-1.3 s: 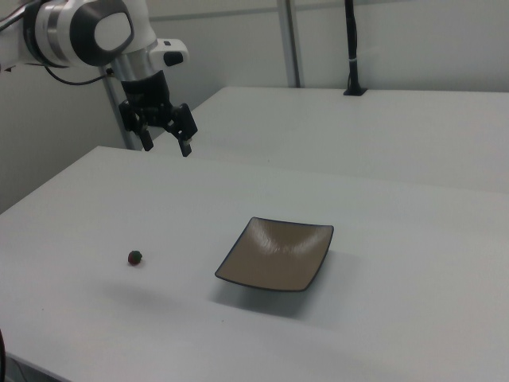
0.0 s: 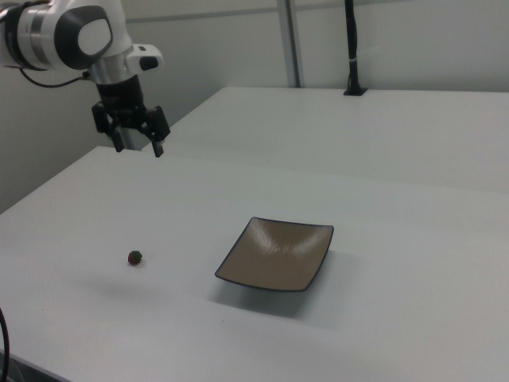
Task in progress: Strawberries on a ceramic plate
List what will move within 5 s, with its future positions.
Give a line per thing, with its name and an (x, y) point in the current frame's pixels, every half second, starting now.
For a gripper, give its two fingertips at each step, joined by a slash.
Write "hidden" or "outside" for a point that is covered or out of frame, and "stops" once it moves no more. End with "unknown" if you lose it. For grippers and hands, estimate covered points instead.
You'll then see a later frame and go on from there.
gripper: (161, 155)/(125, 151) (133, 161)/(97, 159) (131, 179)/(97, 176) (139, 204)/(105, 201) (138, 227)/(104, 224) (141, 241)/(109, 238) (145, 251)/(112, 250) (151, 257)/(120, 258) (147, 259)/(123, 261) (145, 261)/(131, 263) (145, 257)/(132, 259)

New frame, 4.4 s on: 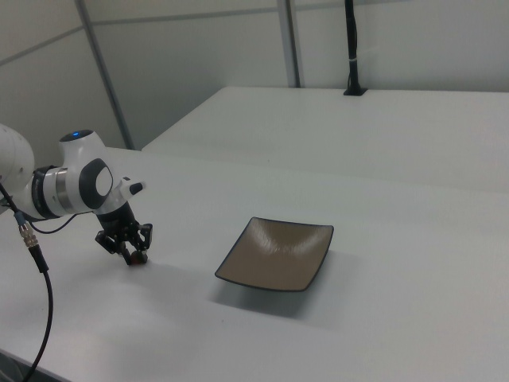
small red strawberry: (137, 258) (136, 250) (138, 226) (143, 190) (169, 178) (212, 183) (237, 201) (256, 223) (271, 241) (273, 248) (274, 255)
gripper: (145, 261)/(131, 263) (145, 259)/(132, 261) (143, 228)/(130, 230) (146, 189)/(132, 190) (175, 177)/(160, 176) (221, 185)/(205, 185) (255, 210)/(239, 209) (272, 232)/(256, 231) (281, 249)/(265, 248) (284, 256)/(268, 255) (293, 246)/(257, 244)

